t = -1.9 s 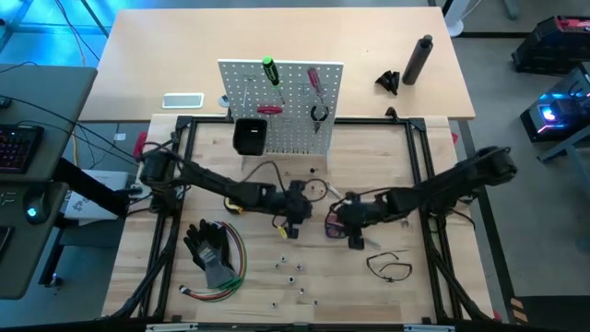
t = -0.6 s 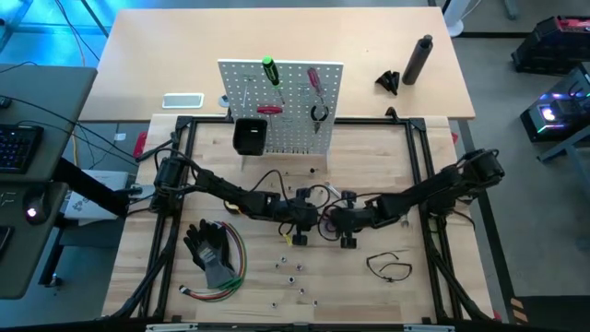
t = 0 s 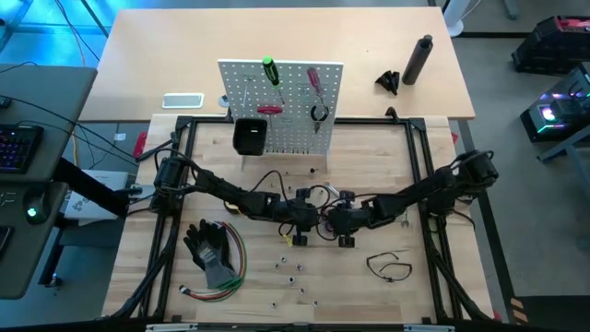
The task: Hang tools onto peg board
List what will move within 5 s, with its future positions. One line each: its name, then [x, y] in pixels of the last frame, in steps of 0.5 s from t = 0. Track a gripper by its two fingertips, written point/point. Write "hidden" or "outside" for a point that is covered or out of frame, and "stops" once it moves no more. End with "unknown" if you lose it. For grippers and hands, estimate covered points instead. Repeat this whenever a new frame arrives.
robot's right gripper: [330, 224]/[330, 216] [329, 219]/[329, 216] [325, 217]/[325, 217] [337, 220]/[337, 219] [355, 220]/[356, 209] [363, 220]/[364, 213] [361, 216]/[362, 216] [359, 221]/[360, 220] [360, 221]/[360, 221] [357, 222]/[357, 221] [355, 223]/[355, 222]

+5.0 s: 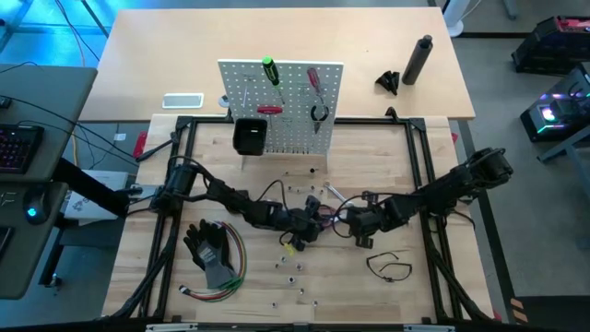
red and blue scissors: [340, 223] [338, 220] [338, 213] [338, 205] [337, 199] [335, 201] [331, 195] [327, 185] stops
robot's left gripper: [327, 220]/[324, 228] [324, 213]/[321, 220] [321, 207]/[321, 209] [321, 203]/[321, 204] [322, 201]/[322, 202] [320, 204]/[319, 205] [313, 198]/[312, 198] [315, 188]/[314, 189] [314, 188]/[313, 190] [309, 192]/[309, 194] [310, 192]/[309, 194]
robot's right gripper: [355, 223]/[355, 222] [351, 223]/[351, 222] [348, 223]/[348, 223] [348, 223]/[349, 222] [348, 209]/[349, 204] [345, 202]/[348, 195] [343, 204]/[343, 194] [332, 204]/[334, 193] [317, 195]/[318, 185] [312, 190]/[312, 183] [312, 187]/[312, 185]

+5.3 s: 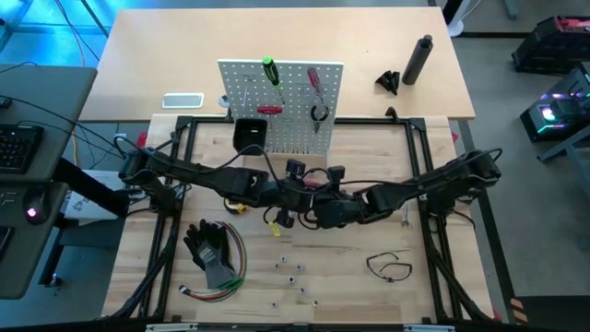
red and blue scissors: [324, 187] [324, 186] [318, 179] [314, 180] [310, 184] [315, 178] [321, 179] [322, 178] [319, 175] [312, 166] [311, 163]
robot's left gripper: [311, 187]/[310, 193] [298, 169]/[297, 179] [291, 168]/[292, 179] [301, 174]/[301, 186] [303, 179]/[303, 184] [308, 177]/[308, 179] [313, 176]/[313, 178] [312, 176]/[312, 179] [311, 173]/[312, 177] [303, 165]/[303, 169] [309, 164]/[309, 168]
robot's right gripper: [313, 188]/[313, 187] [316, 184]/[317, 182] [314, 179]/[314, 177] [310, 179]/[310, 177] [306, 183]/[306, 181] [310, 177]/[311, 167] [316, 177]/[318, 167] [317, 177]/[317, 174] [317, 172]/[317, 170] [333, 158]/[333, 156] [315, 162]/[315, 160]

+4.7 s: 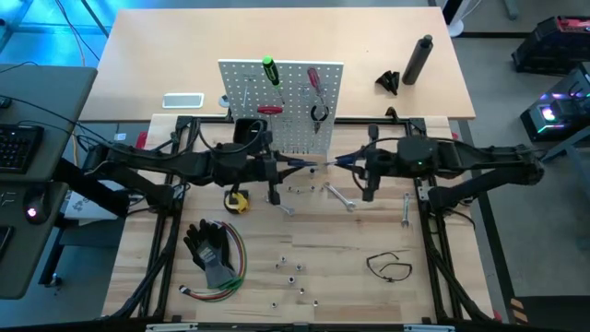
red and blue scissors: [309, 163] [313, 162] [309, 161] [308, 159] [319, 141] [329, 119] [329, 110] [325, 110] [325, 108] [330, 101] [329, 99]
robot's left gripper: [303, 163]/[303, 167] [309, 164]/[309, 169] [310, 161]/[311, 171] [310, 156]/[312, 175] [291, 151]/[294, 171] [289, 168]/[290, 186] [288, 174]/[289, 191] stops
robot's right gripper: [336, 158]/[336, 155] [308, 162]/[308, 159] [304, 162]/[304, 159] [305, 161]/[305, 159] [321, 144]/[322, 141] [332, 120]/[333, 117] [336, 112]/[337, 109] [330, 114]/[331, 111] [332, 109]/[333, 107] [336, 103]/[337, 101] [337, 103]/[337, 101]

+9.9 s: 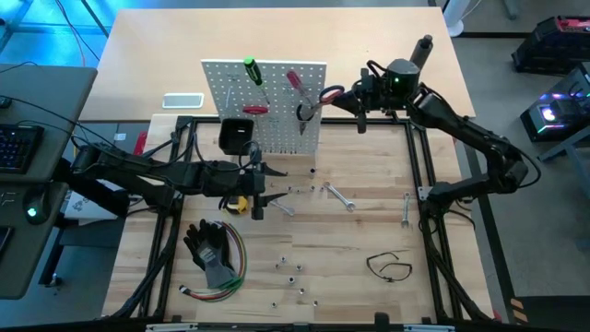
red and blue scissors: [325, 99] [325, 100] [324, 100] [323, 100] [323, 100] [323, 102] [322, 105] [323, 107] [329, 112] stops
robot's left gripper: [287, 175]/[287, 192] [287, 174]/[287, 191] [287, 174]/[288, 191] [291, 174]/[292, 190] [289, 159]/[293, 174] [288, 147]/[293, 161] [292, 143]/[297, 156] [287, 133]/[294, 144] [291, 138]/[297, 145] [289, 135]/[296, 142] [289, 129]/[296, 136]
robot's right gripper: [331, 104]/[331, 102] [332, 104]/[332, 102] [331, 104]/[331, 102] [328, 106]/[328, 104] [328, 109]/[328, 107] [328, 108]/[328, 107] [327, 108]/[327, 106] [327, 110]/[327, 108] [332, 116]/[332, 113] [338, 115]/[338, 113] [336, 112]/[336, 110]

